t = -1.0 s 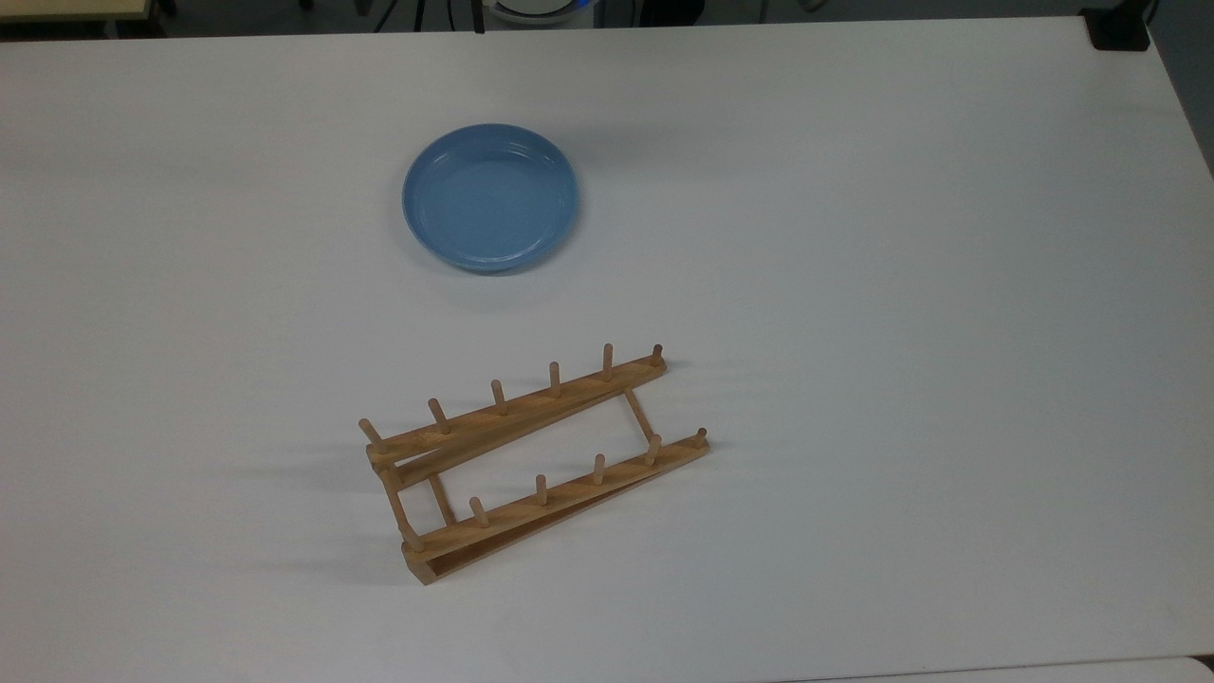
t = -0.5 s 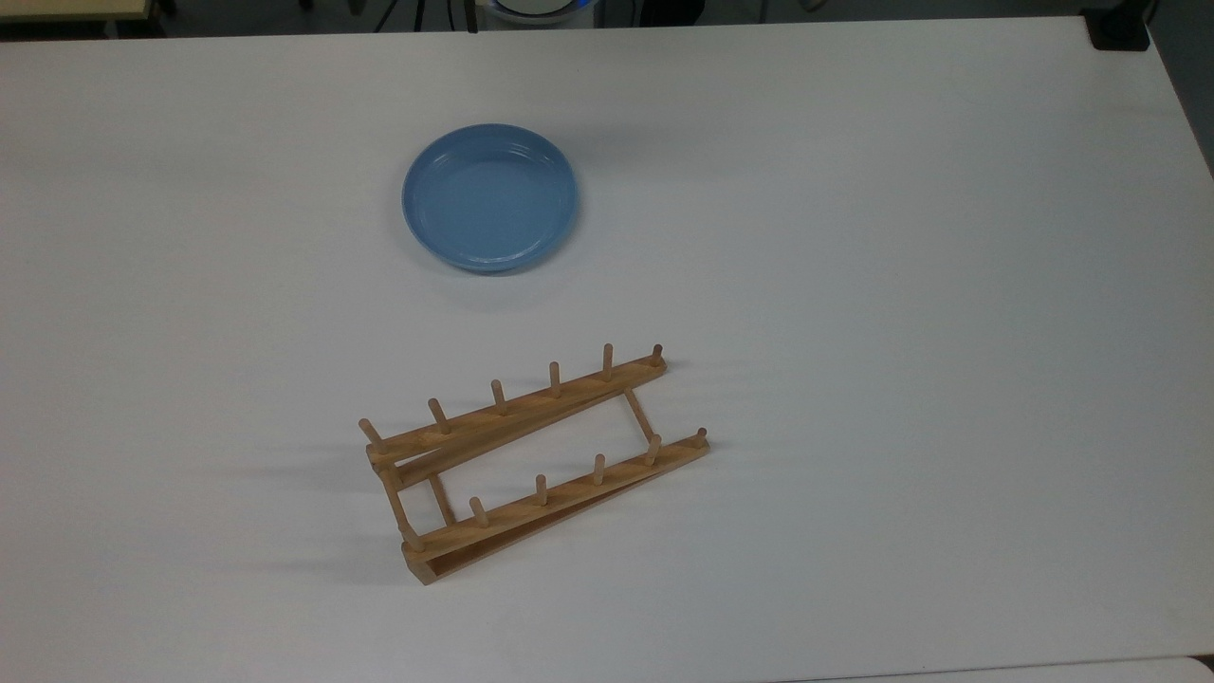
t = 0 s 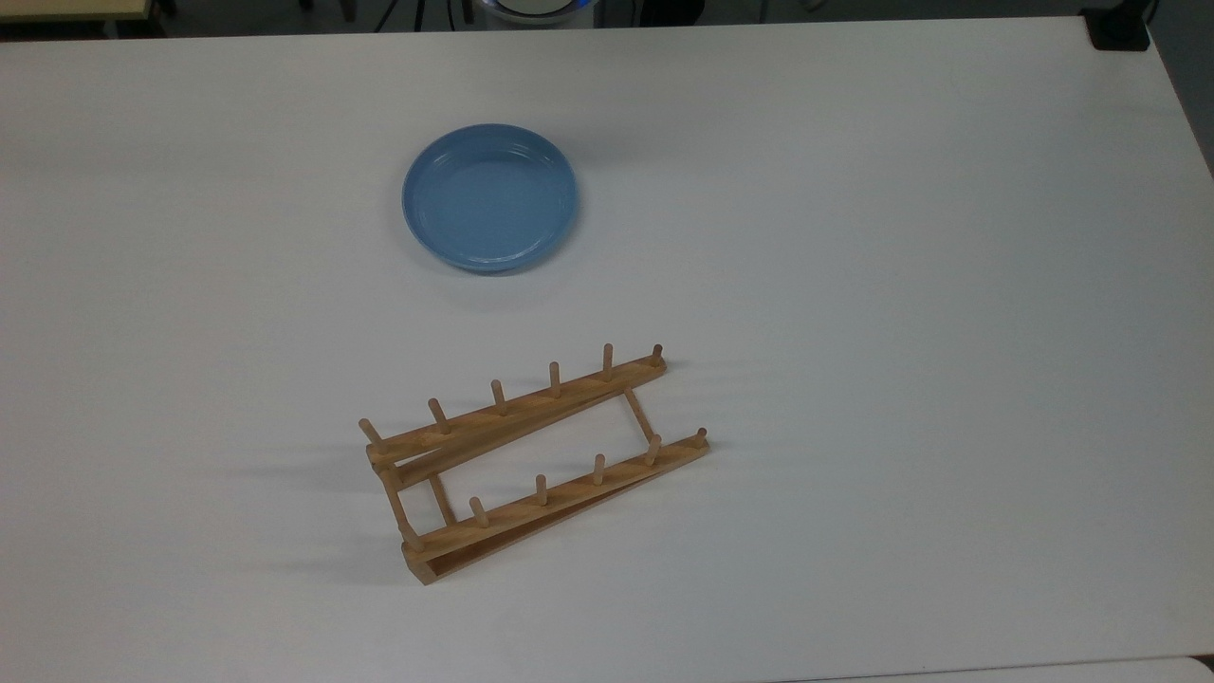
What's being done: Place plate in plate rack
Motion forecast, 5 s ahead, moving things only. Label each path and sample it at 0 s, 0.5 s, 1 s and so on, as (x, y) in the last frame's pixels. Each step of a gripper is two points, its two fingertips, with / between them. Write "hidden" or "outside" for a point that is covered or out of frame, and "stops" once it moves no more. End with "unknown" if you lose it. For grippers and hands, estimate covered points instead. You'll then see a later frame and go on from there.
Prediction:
blue plate: (489, 197) (489, 197) (489, 197) (489, 197) (489, 197) (512, 200) (516, 218) (508, 226) (499, 228) (443, 242) (385, 301)
gripper: (356, 17)/(464, 18) (304, 86)/(400, 73) (327, 172)/(410, 161) (352, 194)/(427, 185) (391, 202)/(437, 202) (425, 216)/(443, 217) (431, 217)/(439, 218) (424, 215)/(429, 215) (410, 210)/(415, 210) (346, 213)/(352, 213) (265, 227)/(272, 230)

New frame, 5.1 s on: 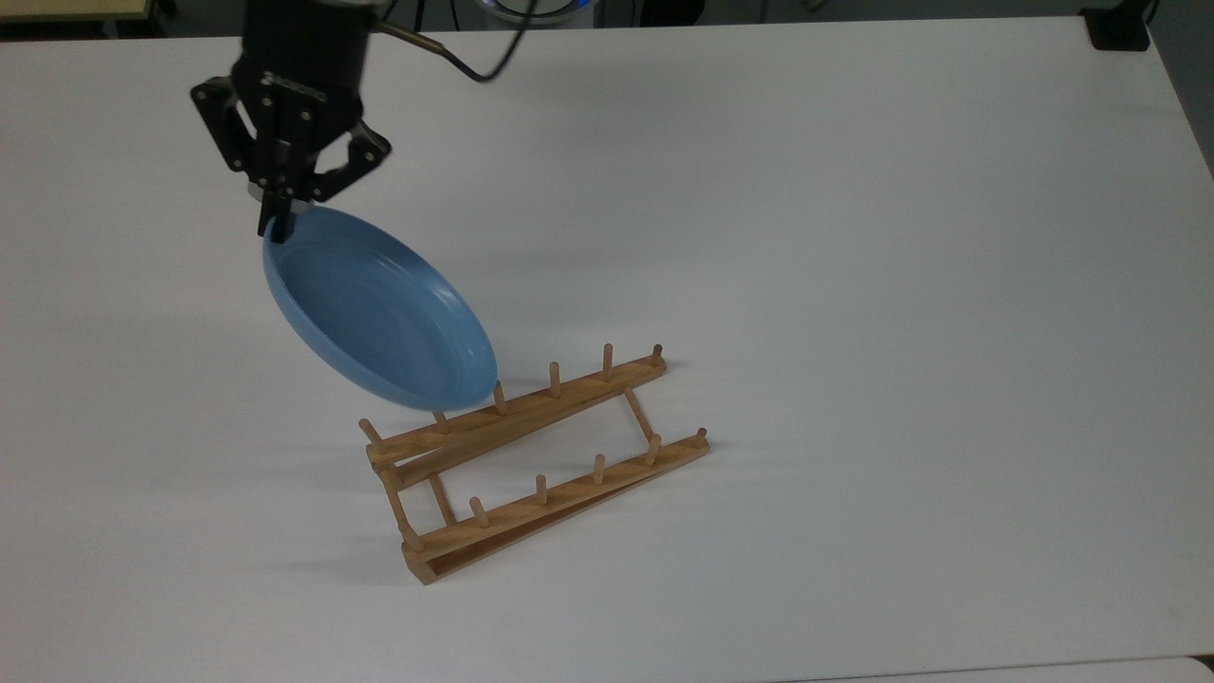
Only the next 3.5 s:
blue plate: (379, 307) (435, 375) (458, 425) (472, 437) stops
gripper: (267, 231)/(275, 233) (346, 273)/(352, 277) (376, 330)/(382, 335) (392, 344)/(407, 355) (364, 303)/(444, 364) (386, 207)/(467, 274) (469, 27)/(546, 86) (478, 16)/(572, 56)

